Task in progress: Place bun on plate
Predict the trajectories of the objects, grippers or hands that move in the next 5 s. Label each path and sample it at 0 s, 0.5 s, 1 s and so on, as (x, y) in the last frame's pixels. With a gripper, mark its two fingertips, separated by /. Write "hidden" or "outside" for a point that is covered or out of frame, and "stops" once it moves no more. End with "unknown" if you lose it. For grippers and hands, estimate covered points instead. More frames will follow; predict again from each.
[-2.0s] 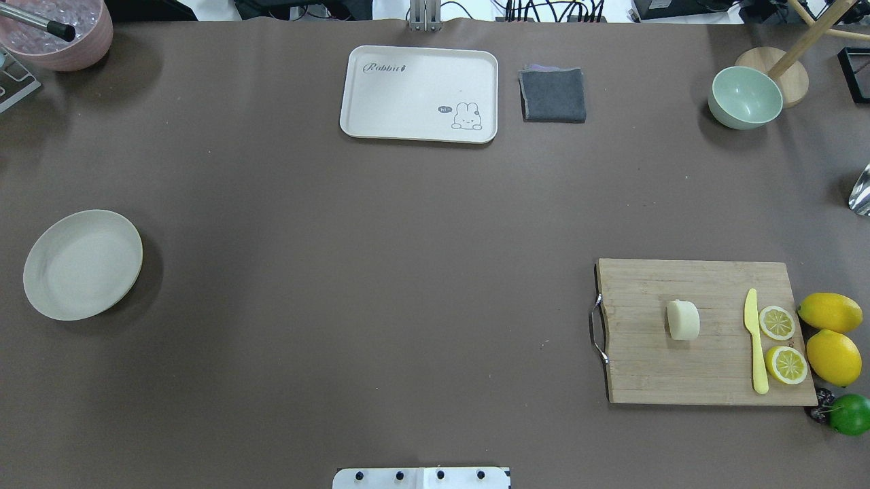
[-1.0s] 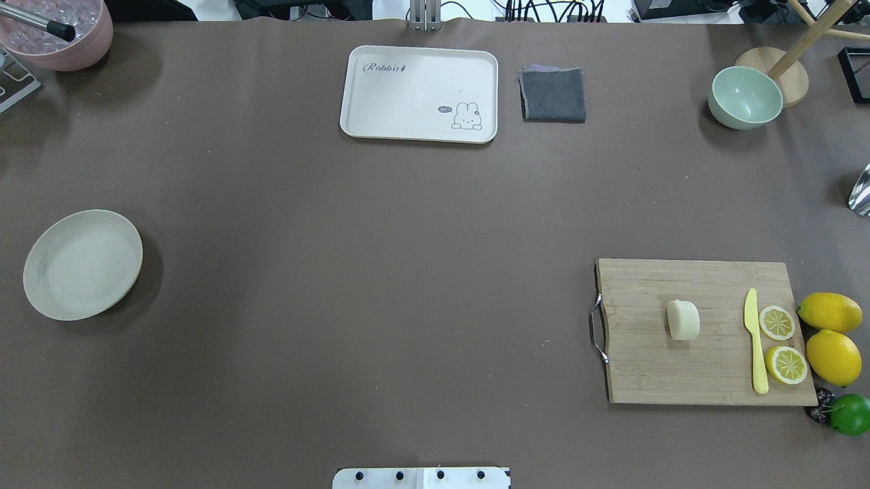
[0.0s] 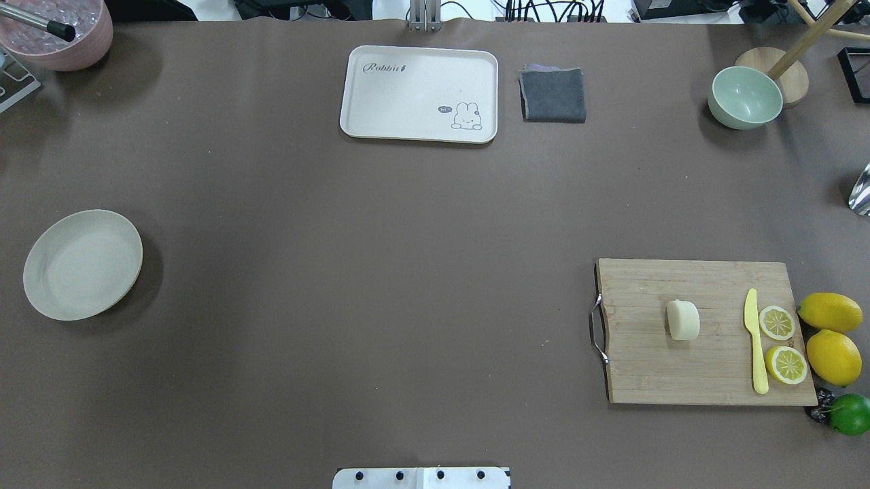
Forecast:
round cream plate: (83, 265) (83, 265) (83, 265) (83, 265) (83, 265) (83, 265) (83, 265) (87, 265) (91, 266) (130, 243) (193, 204)
robot's left gripper: outside outside outside outside outside (11, 218)/(54, 217) (13, 238)/(54, 237) (22, 255)/(58, 256) (41, 264)/(54, 264) (62, 255)/(65, 255) (137, 212)/(139, 211)
robot's right gripper: outside outside outside outside (837, 185)/outside (785, 192)/(836, 179) (781, 191)/(832, 178) stops

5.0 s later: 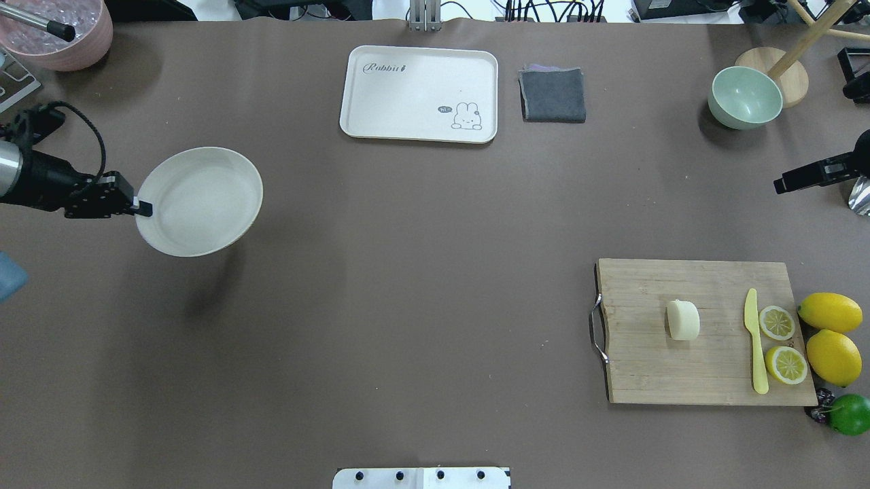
round cream plate: (198, 201) (327, 224) (398, 252) (425, 268) (432, 273) stops
robot's left gripper: (147, 211)/(149, 210) (272, 230)/(274, 229) (356, 269)/(359, 268) (376, 279)/(379, 278) (366, 277)/(386, 270) (317, 230)/(360, 213) (191, 165)/(237, 154) (24, 128)/(75, 130) outside/(23, 133) stops
robot's right gripper: (779, 187)/(831, 175) (778, 185)/(831, 175) (779, 185)/(831, 175) (778, 185)/(830, 174) (775, 186)/(827, 175) (748, 199)/(799, 191) (704, 225)/(756, 220) (667, 264)/(720, 263) (653, 302)/(706, 301) (659, 320)/(707, 318) (674, 324)/(693, 323)

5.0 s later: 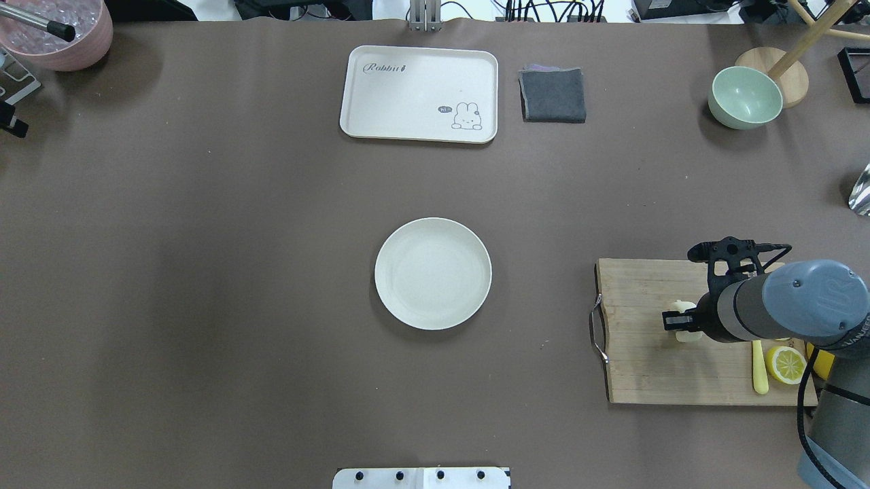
white bun: (687, 321) (601, 300) (516, 280) (431, 260) (407, 269) stops
robot's left gripper: outside/(19, 131) outside/(18, 132) outside outside outside outside outside outside stops
robot's right gripper: (673, 324)/(691, 323) (636, 312)/(650, 311) (537, 284)/(553, 284) (434, 262)/(451, 264) (401, 267)/(444, 270) (396, 258)/(449, 262) (423, 222)/(476, 225) (515, 184)/(568, 181) (711, 147)/(766, 138) outside outside

